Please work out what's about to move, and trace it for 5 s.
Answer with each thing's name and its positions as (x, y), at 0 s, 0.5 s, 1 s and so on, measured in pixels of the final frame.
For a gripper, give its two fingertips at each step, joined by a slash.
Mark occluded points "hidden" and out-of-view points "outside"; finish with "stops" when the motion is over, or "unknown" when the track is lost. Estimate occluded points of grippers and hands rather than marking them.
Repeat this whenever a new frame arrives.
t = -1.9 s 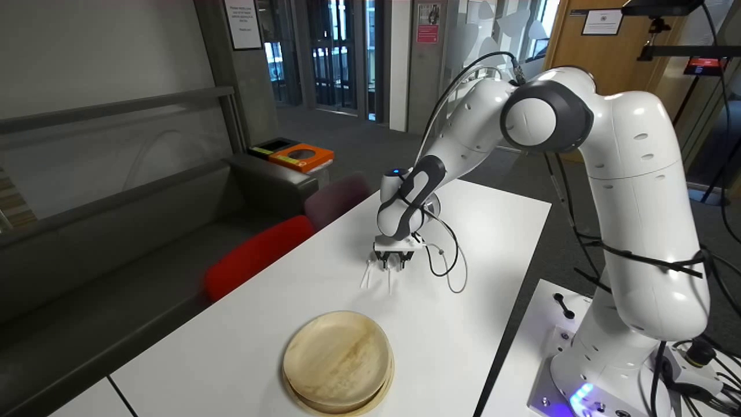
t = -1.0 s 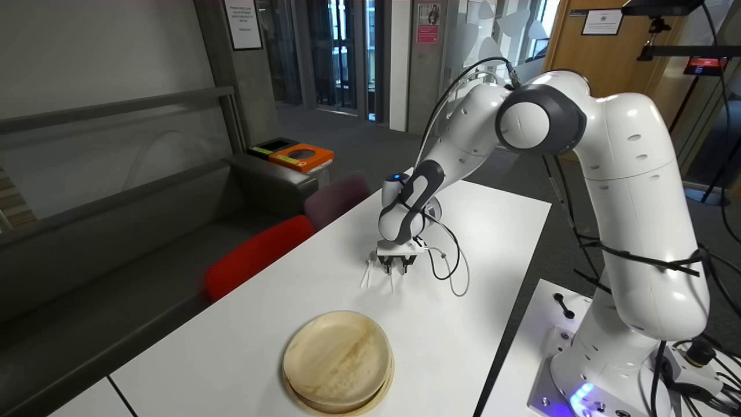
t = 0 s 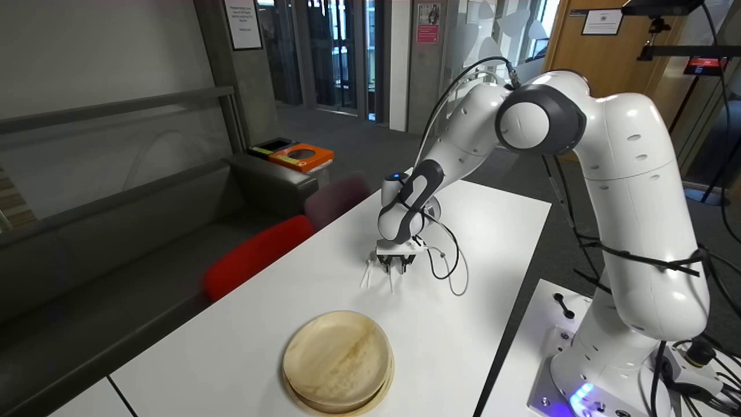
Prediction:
white plastic spoon: (391, 276) (392, 276) (393, 276) (393, 276) (392, 276) (391, 275) (388, 273) (379, 267) stops
gripper: (402, 271)/(390, 271) (401, 272)/(389, 273) (400, 273)/(389, 273) (396, 272)/(391, 272) (394, 272)/(392, 272) (393, 271)/(391, 272) (390, 267)/(388, 267) (382, 258)/(380, 258) stops

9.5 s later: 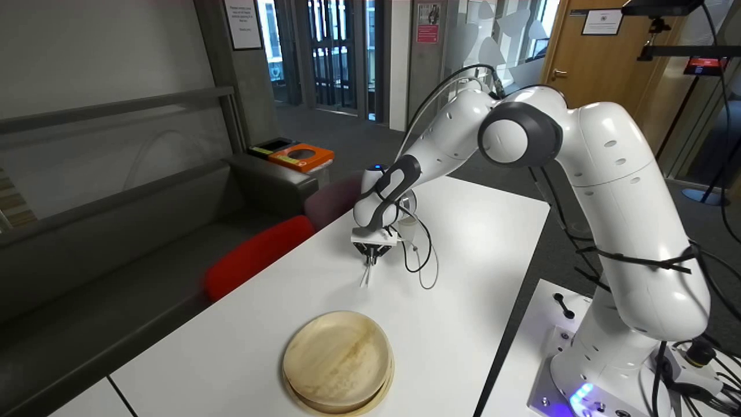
gripper: (373, 263)/(370, 263) (373, 265)/(371, 265) (373, 265)/(371, 265) (379, 265)/(365, 264) (379, 265)/(366, 264) (373, 266)/(371, 266) (377, 268)/(368, 267) (383, 267)/(363, 265) (384, 253)/(358, 250) (391, 234)/(365, 233) (401, 225)/(376, 232)

